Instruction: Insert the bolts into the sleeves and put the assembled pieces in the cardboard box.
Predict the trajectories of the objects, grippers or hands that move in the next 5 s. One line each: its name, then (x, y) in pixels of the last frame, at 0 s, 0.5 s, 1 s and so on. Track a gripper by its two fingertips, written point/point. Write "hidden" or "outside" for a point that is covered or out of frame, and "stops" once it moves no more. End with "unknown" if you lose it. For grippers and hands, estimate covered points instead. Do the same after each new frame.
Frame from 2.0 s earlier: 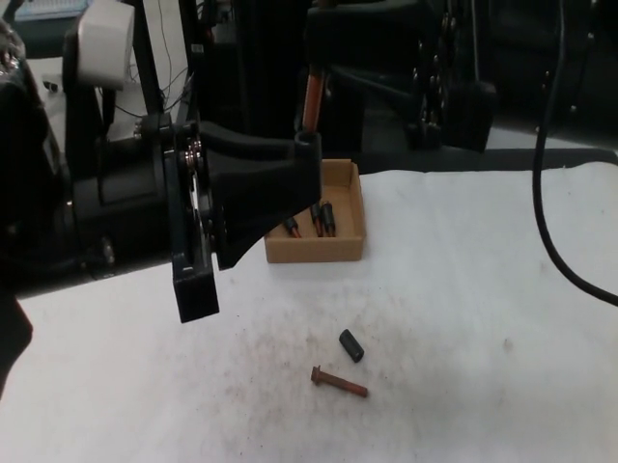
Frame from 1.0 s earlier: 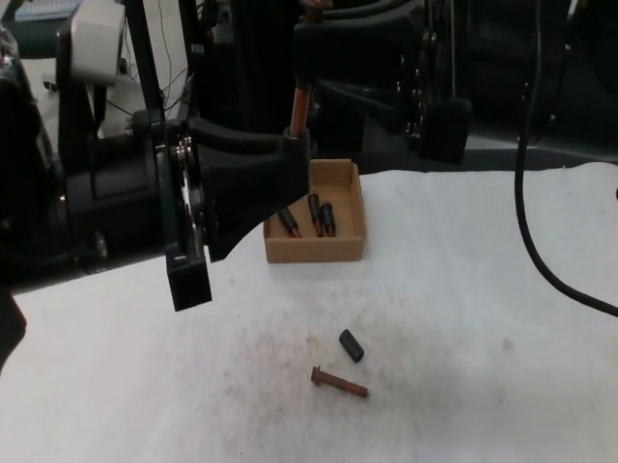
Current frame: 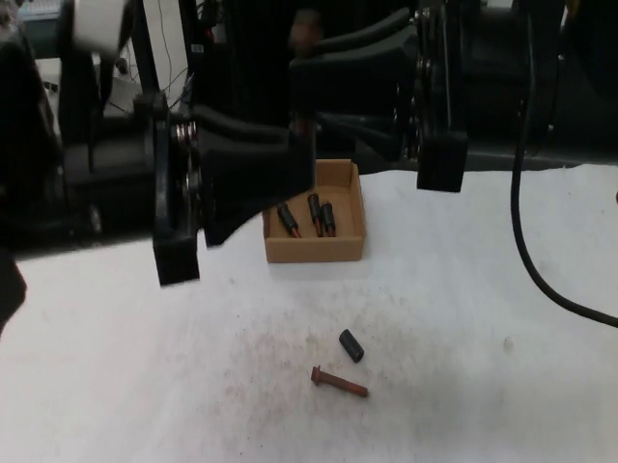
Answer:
rusty bolt: (304, 87) (301, 181) (274, 175) (292, 184) (300, 196) (295, 212) (292, 221) stops
black sleeve: (302, 154) (301, 169) (275, 170) (293, 177) (301, 188) (294, 206) (290, 217) stops
left gripper: (314, 168)/(308, 147) (312, 179)/(307, 155) (285, 177)/(269, 165) (301, 182)/(286, 174) (314, 169)/(295, 167) (322, 128)/(290, 136) outside outside (194, 367)/(164, 287) (193, 370)/(163, 297) (193, 370)/(163, 297)
right gripper: (290, 86)/(302, 56) (288, 89)/(298, 54) (307, 14)/(317, 0) (394, 14)/(402, 0) (445, 29)/(452, 14) (442, 64)/(448, 49) (436, 147)/(440, 132) (404, 265)/(405, 249) (352, 382)/(357, 362) (330, 384)/(338, 362) (326, 393)/(336, 368)

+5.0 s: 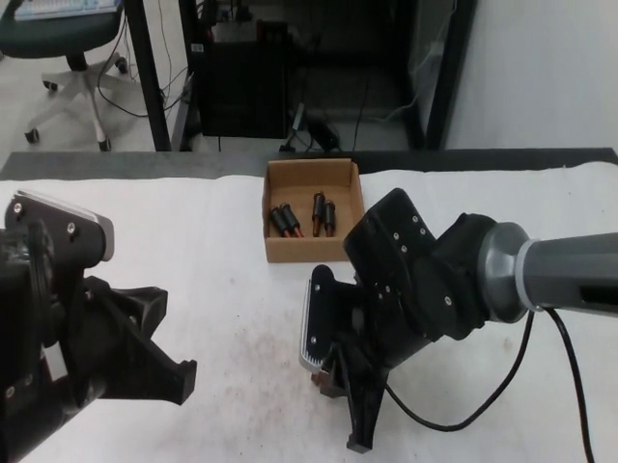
right gripper: (326, 393)/(336, 368) (330, 384)/(339, 363) (332, 377)/(340, 359) (330, 385)/(338, 365) (316, 373)/(332, 359) (315, 372)/(330, 356) (307, 350)/(323, 332) (320, 366)/(337, 348) (325, 378)/(342, 360) (325, 383)/(340, 368) (327, 382)/(337, 371)

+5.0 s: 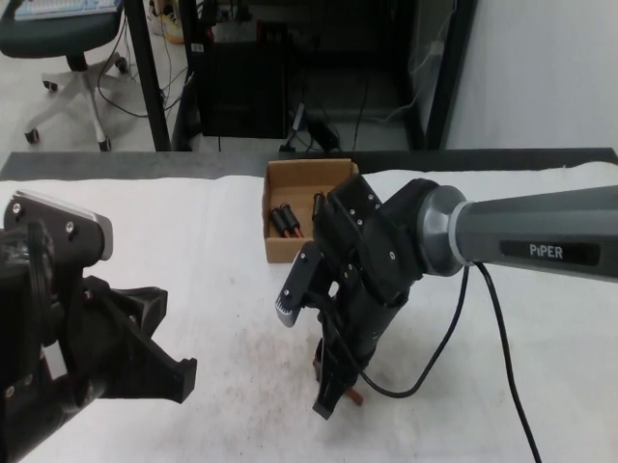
rusty bolt: (338, 382) (332, 354) (395, 153) (489, 135) (536, 137) (537, 141) (537, 141) (529, 143) (529, 143) (530, 146) (530, 149)
black sleeve: hidden (351, 345) (351, 345) (351, 345) (351, 345) (351, 345) (351, 345) (350, 345) (336, 345) (309, 364) (282, 383)
left gripper: (193, 369)/(163, 297) (197, 375)/(172, 301) (241, 323)/(246, 283) (326, 344)/(303, 330) (382, 339)/(351, 367) (369, 330)/(338, 368) (367, 341)/(342, 376) (360, 339)/(341, 366) (348, 340)/(326, 358) (319, 363)/(300, 370) (290, 387)/(274, 382)
right gripper: (327, 382)/(337, 371) (322, 355)/(331, 344) (385, 154)/(396, 144) (468, 138)/(482, 122) (511, 134)/(526, 117) (513, 135)/(528, 119) (513, 135)/(528, 119) (510, 135)/(523, 119) (510, 135)/(523, 119) (510, 138)/(524, 122) (511, 141)/(525, 124)

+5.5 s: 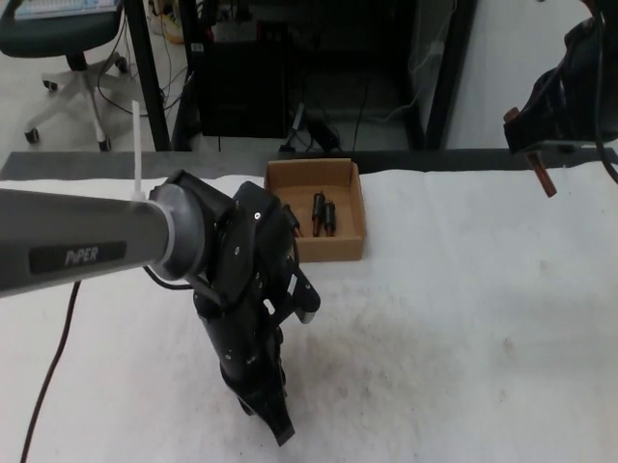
rusty bolt: (531, 152) (535, 168) (535, 168) (535, 168) (535, 168) (518, 135) (490, 79) (461, 24) hidden hidden hidden
black sleeve: (255, 401) (271, 412) (277, 407) (278, 410) (278, 416) (288, 360) (305, 265) (322, 169) (317, 92) (308, 52) (305, 30)
left gripper: (262, 411)/(247, 395) (278, 420)/(256, 407) (289, 403)/(260, 387) (288, 408)/(261, 392) (284, 419)/(261, 404) (294, 369)/(274, 354) (312, 279)/(295, 261) (331, 189)/(317, 169) (327, 113)/(317, 89) (317, 72)/(309, 47) (314, 48)/(306, 24)
right gripper: (511, 144)/(525, 127) (515, 159)/(528, 143) (515, 159)/(528, 143) (515, 159)/(528, 143) (515, 159)/(528, 143) outside outside outside outside outside outside

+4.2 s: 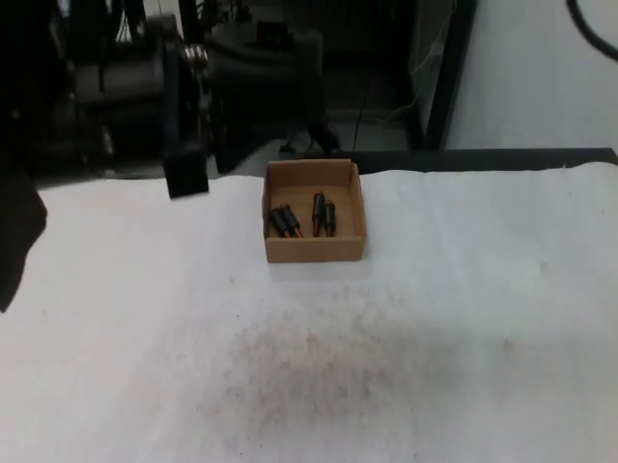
black sleeve: (310, 66) (307, 43) (304, 21) (302, 10) (302, 7) (303, 7) (305, 10) hidden hidden hidden hidden
left gripper: (320, 87)/(311, 61) (316, 63)/(308, 38) (312, 39)/(304, 15) (311, 27)/(303, 4) (312, 23)/(304, 2) (313, 22)/(306, 2) (311, 14)/(303, 2) (305, 0)/(297, 0) (308, 0)/(300, 0) (304, 0)/(296, 0) (300, 7)/(288, 0)

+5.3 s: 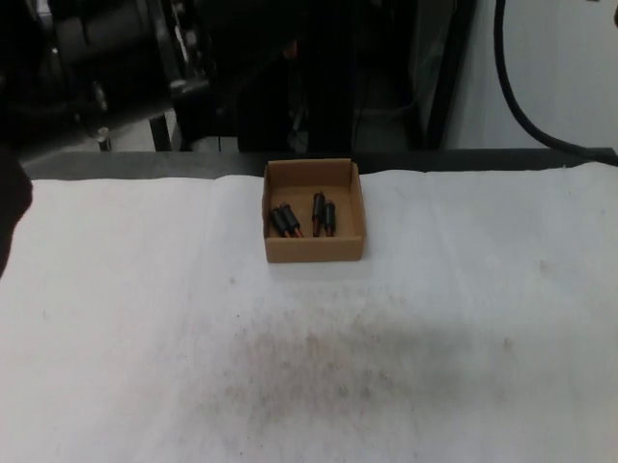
rusty bolt: (287, 6) (276, 72) (287, 127) (304, 179) (305, 187) (299, 217) stops
black sleeve: hidden (272, 77) (286, 119) (304, 171) (306, 178) (298, 212) stops
bolt with black sleeve: (329, 219) (329, 219) (329, 219) (329, 219) (329, 219) (345, 224) (339, 222) (332, 220) stops
left gripper: (302, 14)/(287, 0) (289, 76)/(271, 60) (298, 128)/(281, 116) (313, 176)/(297, 172) (315, 184)/(298, 179) (309, 172)/(283, 163) outside (175, 288)/(138, 238) (121, 461)/(94, 409) (118, 461)/(92, 449) (114, 461)/(88, 448)
right gripper: outside outside outside outside outside outside (570, 121)/(574, 98) (598, 378)/(592, 333) (576, 461)/(574, 433) (560, 461)/(562, 458) (560, 461)/(563, 445)

